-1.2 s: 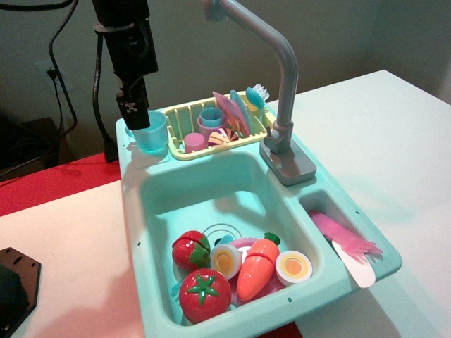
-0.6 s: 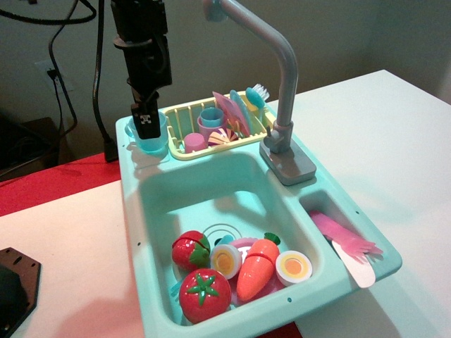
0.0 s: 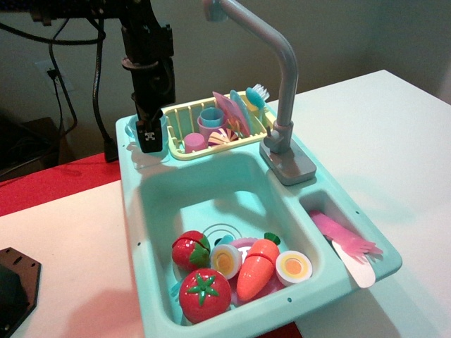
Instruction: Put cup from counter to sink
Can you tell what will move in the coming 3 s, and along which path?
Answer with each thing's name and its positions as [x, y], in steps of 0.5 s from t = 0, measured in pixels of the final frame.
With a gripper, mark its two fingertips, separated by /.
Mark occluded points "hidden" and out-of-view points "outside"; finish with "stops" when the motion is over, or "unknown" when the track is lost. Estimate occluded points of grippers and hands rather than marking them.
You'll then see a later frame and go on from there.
translucent blue cup: [149, 132] [150, 132] [156, 132] [161, 131] [184, 159] [212, 194] [229, 215]
black robot gripper: [152, 151]/[148, 127] [154, 155]/[150, 134] [159, 151]/[155, 131] [164, 147]/[160, 129] [187, 180]/[184, 160] [214, 222]/[212, 199] [230, 248]/[228, 223]

